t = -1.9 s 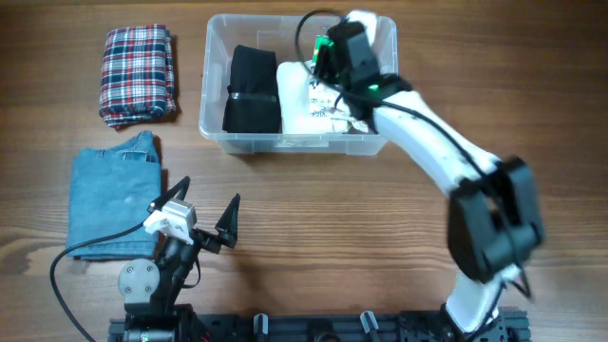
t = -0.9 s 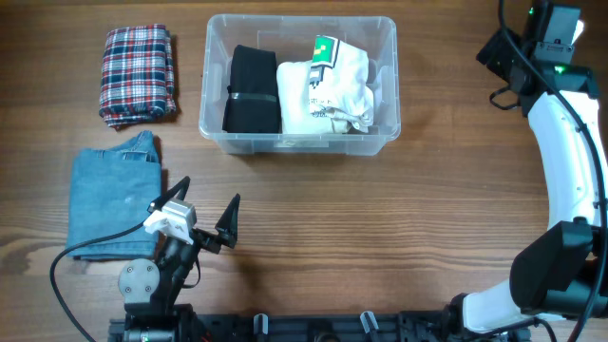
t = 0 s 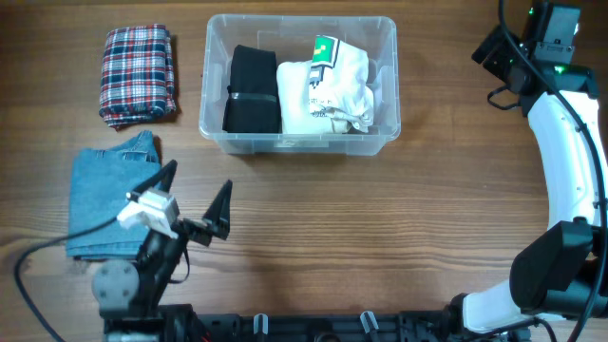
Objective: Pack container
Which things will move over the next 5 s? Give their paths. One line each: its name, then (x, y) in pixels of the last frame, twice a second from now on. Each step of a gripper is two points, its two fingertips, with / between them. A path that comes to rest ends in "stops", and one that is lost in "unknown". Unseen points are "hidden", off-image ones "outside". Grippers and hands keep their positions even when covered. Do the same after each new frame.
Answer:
folded blue jeans: (116, 199) (116, 199) (116, 199) (116, 199) (123, 197) (131, 193) (139, 189) (145, 188) (151, 188) (157, 187) (140, 168)
folded plaid shirt: (138, 75) (138, 75) (138, 75) (138, 75) (138, 75) (138, 75) (138, 75) (138, 75) (138, 75) (138, 75) (127, 69)
robot's left gripper: (176, 162)/(227, 180) (69, 133)/(132, 126) (21, 209)/(72, 180) (59, 222)/(96, 191) (89, 216)/(116, 183) (92, 201)/(118, 172) (85, 206)/(118, 182) (101, 204)/(129, 181) (116, 208)/(140, 183) (128, 205)/(141, 186) (136, 196)/(136, 195)

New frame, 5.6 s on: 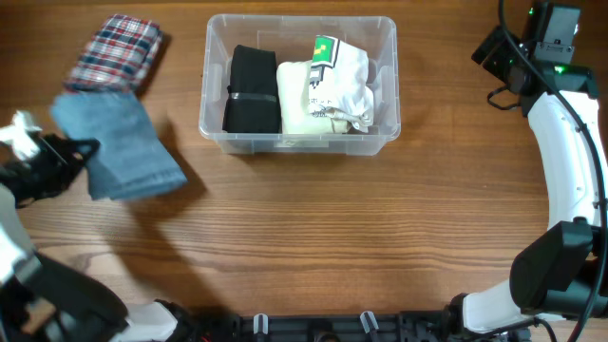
folded blue jeans: (121, 144) (144, 57) (334, 40) (343, 56) (344, 70) (336, 77) (338, 78) stops
robot's left gripper: (96, 145)/(97, 143) (128, 67)/(130, 67) (312, 33)/(314, 33) (330, 54)/(331, 54) (326, 73)/(327, 72) (310, 80)/(312, 78) (326, 81)/(328, 80) (320, 83)/(337, 74) (277, 74)/(295, 62) (262, 11)/(291, 24) (262, 62)/(310, 70)

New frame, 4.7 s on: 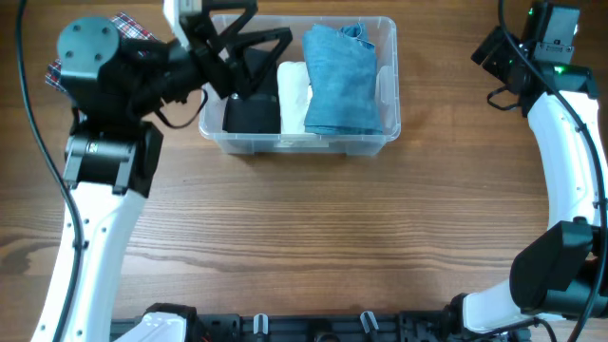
robot's left gripper: (258, 10)/(289, 37) (273, 59)/(325, 71) (297, 79)/(346, 95) (306, 41)/(359, 60) (350, 52)/(351, 52) (320, 71)/(320, 71) (325, 79)/(325, 79) (339, 84)/(340, 84) (304, 53)/(304, 53) (309, 76)/(311, 76) (321, 58)/(329, 59)

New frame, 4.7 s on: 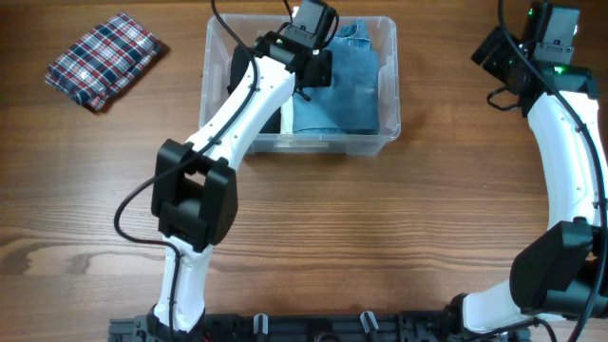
folded plaid shirt: (103, 62) (103, 62) (103, 62) (103, 62) (103, 62) (108, 62) (116, 63) (143, 79) stops
robot's left gripper: (313, 70)/(315, 70) (284, 40)/(326, 42) (115, 14)/outside (126, 27)/(126, 27) (85, 44)/(85, 44) (72, 72)/(72, 72) (111, 95)/(111, 95) (170, 90)/(170, 90) (105, 73)/(142, 52) (116, 100)/(138, 71) (124, 97)/(139, 75)

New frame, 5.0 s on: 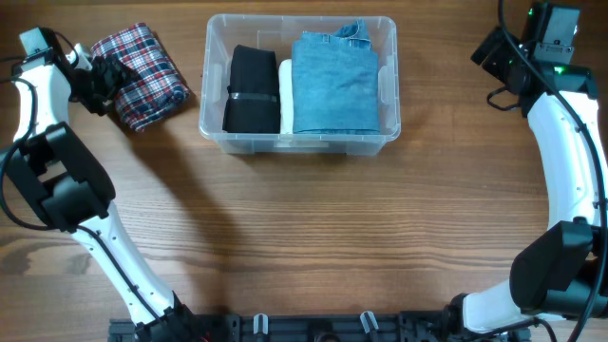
folded plaid shirt: (141, 76) (145, 78) (191, 69) (247, 55) (260, 63) (266, 70) (262, 75) (257, 79) (255, 82) stops
robot's left gripper: (124, 97)/(139, 75) (135, 92)/(137, 90) (106, 22)/(107, 19) (230, 58)/(233, 58) (243, 64)/(246, 63) (254, 70)/(257, 69) (248, 73)/(257, 70) (235, 83)/(259, 75) (227, 69)/(255, 62) (244, 50)/(245, 50) (256, 76)/(257, 76)

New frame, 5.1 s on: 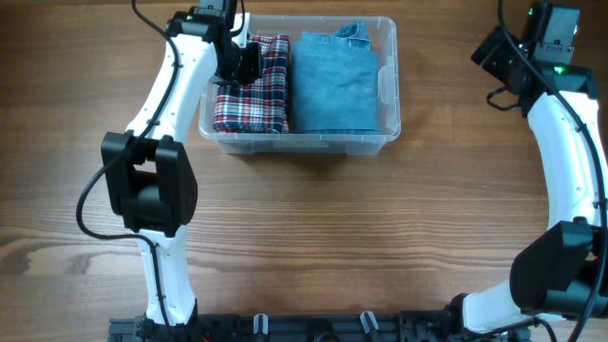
robot's left gripper: (253, 77)/(255, 76) (225, 42)/(255, 39) (193, 43)/(251, 44) (193, 93)/(249, 90) (200, 121)/(251, 124) (192, 162)/(239, 170) (165, 171)/(215, 177) (165, 169)/(216, 180) (170, 171)/(220, 183) (177, 179)/(224, 188) (177, 179)/(224, 188)

